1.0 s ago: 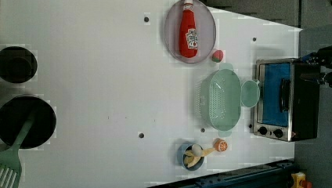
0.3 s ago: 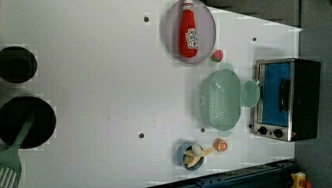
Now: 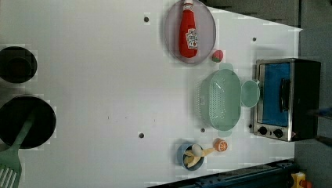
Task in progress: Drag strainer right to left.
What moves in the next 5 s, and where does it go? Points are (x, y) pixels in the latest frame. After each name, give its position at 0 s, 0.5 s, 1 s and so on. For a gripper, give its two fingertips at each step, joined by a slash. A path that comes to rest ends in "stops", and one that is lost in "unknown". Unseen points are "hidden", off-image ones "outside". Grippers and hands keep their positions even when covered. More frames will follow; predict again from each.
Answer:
green oval strainer: (220, 100) (220, 100) (220, 100) (220, 100) (215, 99) (208, 98) (198, 98) (184, 98) (164, 97) (150, 98) (135, 101)
black robot gripper: (307, 113)/(314, 138) (227, 111)/(237, 133) (216, 93)/(222, 115) (211, 93)/(212, 115) (204, 91)/(206, 114) (197, 88)/(198, 112) (186, 87)/(187, 112) (170, 87)/(172, 114) (148, 84)/(152, 112) (132, 85)/(135, 113) (118, 86)/(120, 113)

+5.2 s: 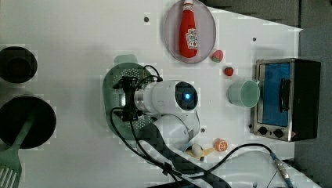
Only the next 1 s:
black robot gripper: (113, 87)/(114, 113) (106, 89)/(109, 117) (130, 92)/(139, 120)

